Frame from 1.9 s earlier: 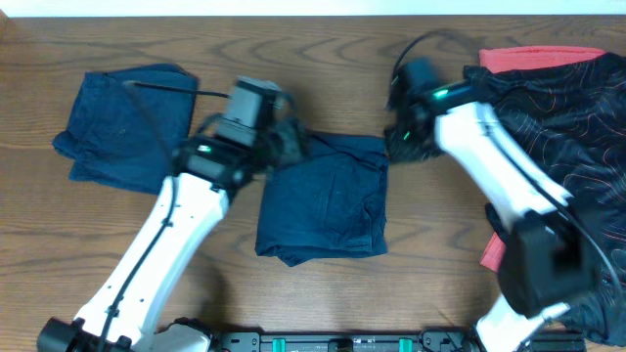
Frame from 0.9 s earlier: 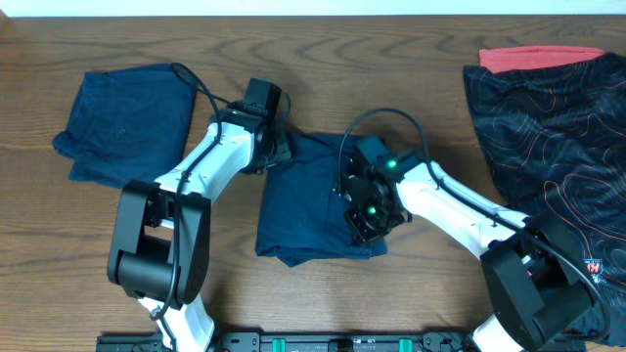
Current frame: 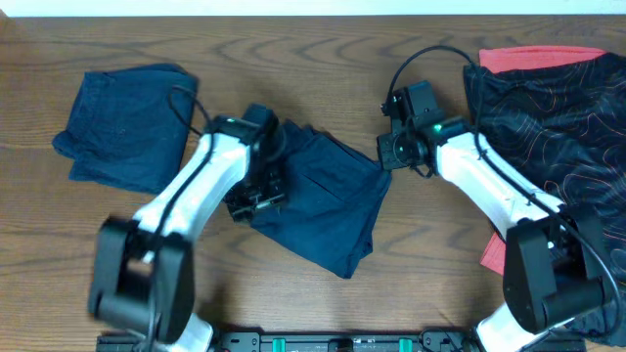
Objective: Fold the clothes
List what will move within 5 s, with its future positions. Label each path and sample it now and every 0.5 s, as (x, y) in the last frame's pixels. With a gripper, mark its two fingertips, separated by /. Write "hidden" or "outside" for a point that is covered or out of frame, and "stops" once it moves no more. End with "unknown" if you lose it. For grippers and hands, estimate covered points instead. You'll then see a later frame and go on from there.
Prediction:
folded navy shorts: (316, 198) (316, 198) (314, 199) (313, 199) (313, 199) (313, 199) (310, 197) (295, 188) (289, 186) stops
robot's left gripper: (251, 217)/(278, 209) (241, 126)/(287, 135) (263, 156)/(300, 170) (275, 165)/(304, 176) (263, 143)/(293, 153) (267, 153)/(306, 165) (287, 167)/(288, 168) (255, 152)/(256, 152) (204, 144)/(247, 139) (227, 146)/(268, 148) (232, 147)/(270, 150)
robot's right gripper: (387, 153)/(391, 152) (372, 190)/(381, 190) (366, 200)/(375, 199) stops

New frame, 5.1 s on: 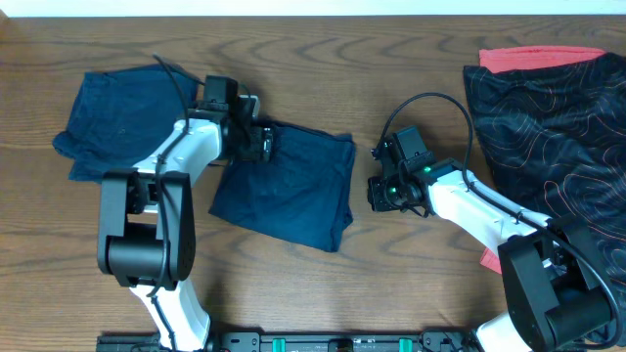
folded navy shorts: (287, 184) (268, 146) (236, 116) (157, 112) (152, 115) (149, 117) (145, 118) stops
robot's left gripper: (240, 148)/(272, 151) (269, 155)/(270, 155) (188, 62)/(189, 62) (106, 107)/(106, 106) (104, 120)/(105, 119) (80, 152)/(96, 112) (122, 100)/(160, 73) (218, 158)/(264, 158) (176, 180)/(232, 182) (150, 216)/(211, 215) (149, 216)/(210, 215)
robot's right gripper: (369, 198)/(377, 197) (371, 199)/(377, 199) (396, 191)/(401, 191) (398, 197)/(403, 197) (398, 197)/(404, 198) (397, 197)/(404, 198) (377, 187)/(418, 189) (414, 152)/(458, 160) (447, 138)/(498, 148) (466, 178)/(519, 192) (467, 178)/(521, 193)

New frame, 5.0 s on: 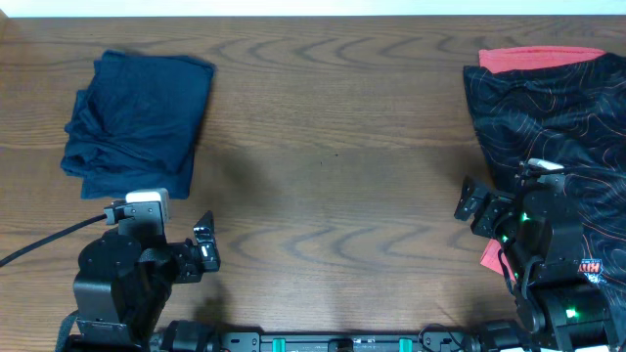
robot's left gripper: (149, 216)/(210, 215) (149, 216)/(210, 215) (150, 216)/(210, 215) (150, 216)/(210, 215) (150, 216)/(210, 215) (150, 216)/(210, 215) (144, 224)/(204, 220) (156, 210)/(210, 204) (160, 196)/(213, 192) (169, 198)/(221, 198) (169, 198)/(221, 198)
robot's right gripper: (467, 178)/(521, 193) (471, 185)/(524, 200) (491, 184)/(545, 197) (480, 189)/(534, 197) (475, 192)/(529, 199) stops

